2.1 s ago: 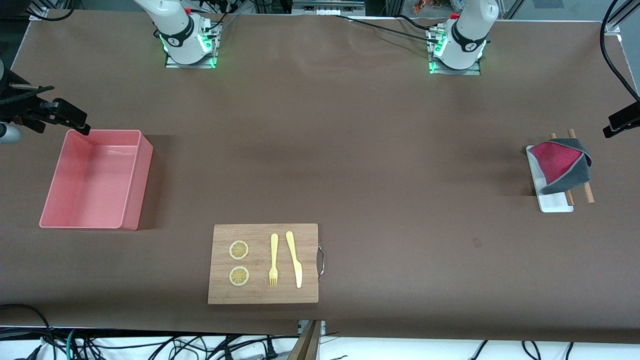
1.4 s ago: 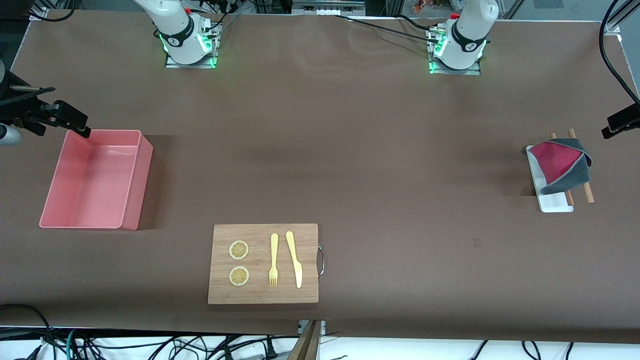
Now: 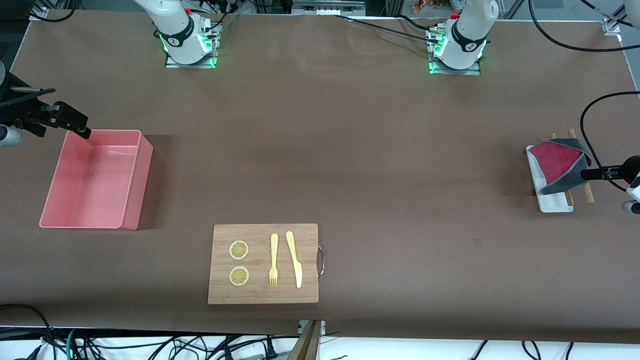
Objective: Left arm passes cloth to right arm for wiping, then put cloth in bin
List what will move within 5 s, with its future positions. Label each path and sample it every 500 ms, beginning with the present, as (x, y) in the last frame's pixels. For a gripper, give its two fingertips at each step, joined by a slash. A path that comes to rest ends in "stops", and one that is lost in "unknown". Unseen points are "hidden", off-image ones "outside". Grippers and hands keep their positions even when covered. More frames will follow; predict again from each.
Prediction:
grey and red cloth: (561, 164) (561, 164) (561, 164) (561, 164) (560, 164) (560, 164) (563, 171) (563, 186) (526, 193) (411, 181) (326, 181)
robot's left gripper: (585, 174)/(619, 170) (586, 173)/(618, 170) (580, 170)/(605, 168) (577, 170)/(594, 169) (582, 171)/(587, 170) (583, 171)/(584, 171) (590, 172)/(590, 172) (595, 175)/(595, 175) (554, 173)/(554, 173) (422, 157)/(422, 157) (326, 160)/(327, 160)
robot's right gripper: (45, 133)/(87, 135) (45, 134)/(87, 136) (46, 135)/(87, 137) (48, 136)/(89, 138) (56, 140)/(95, 142) (69, 148)/(107, 149) (97, 144)/(133, 150) (128, 140)/(161, 152) (176, 151)/(203, 166) (224, 164)/(246, 183) (259, 172)/(276, 194)

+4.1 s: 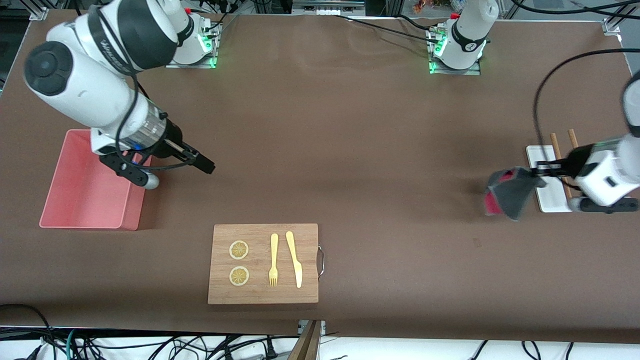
grey and red cloth: (511, 192) (386, 178) (313, 182) (307, 181) (306, 182) (308, 183) (310, 184) (311, 189) (311, 195) (312, 201) (318, 170)
robot's left gripper: (531, 172)/(531, 172) (397, 156)/(398, 156) (314, 160)/(314, 160) (298, 158)/(299, 158) (299, 158)/(299, 158) (298, 159)/(299, 159) (299, 160)/(299, 159) (299, 160)/(299, 160) (297, 166)/(306, 160) (310, 186)/(334, 170) (341, 195)/(363, 178)
robot's right gripper: (184, 154)/(211, 170) (233, 165)/(254, 186) (262, 173)/(279, 196) (270, 176)/(285, 198) (278, 175)/(292, 198) (291, 177)/(301, 194) (298, 185)/(299, 186) (299, 185)/(299, 185) (298, 186)/(298, 186) (300, 184)/(300, 184) (307, 156)/(307, 156)

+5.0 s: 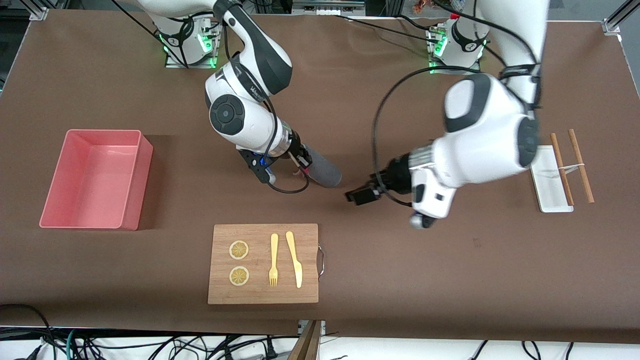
grey and red cloth: (319, 167) (308, 161) (279, 167) (249, 174) (212, 179) (203, 183) (230, 188) (278, 189) (282, 185) (254, 185) (213, 186)
robot's left gripper: (347, 195)/(370, 178) (456, 167)/(481, 160) (497, 133)/(533, 128) (509, 141)/(547, 135) (527, 139)/(567, 133) (540, 141)/(582, 138) (554, 143)/(596, 141) (559, 145)/(601, 142) (562, 145)/(604, 142) (562, 144)/(604, 142) (557, 137)/(598, 134)
robot's right gripper: (306, 154)/(306, 154) (292, 146)/(292, 146) (257, 165)/(257, 165) (216, 175)/(216, 175) (167, 179)/(167, 179) (182, 180)/(182, 180) (229, 181)/(229, 181) (281, 175)/(281, 175) (280, 180)/(280, 180) (227, 189)/(227, 189) (179, 188)/(179, 188)

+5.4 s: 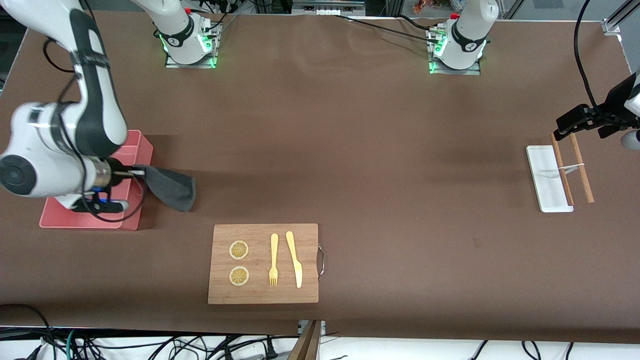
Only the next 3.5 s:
grey and red cloth: (171, 187) (114, 153) (80, 147) (98, 164) (112, 170) stops
robot's right gripper: (141, 172)/(141, 172) (79, 127)/(79, 127) (29, 126)/(29, 126) (69, 155)/(69, 155) (76, 170)/(89, 168) (41, 152)/(75, 146) (20, 141)/(59, 132) (26, 121)/(65, 119)

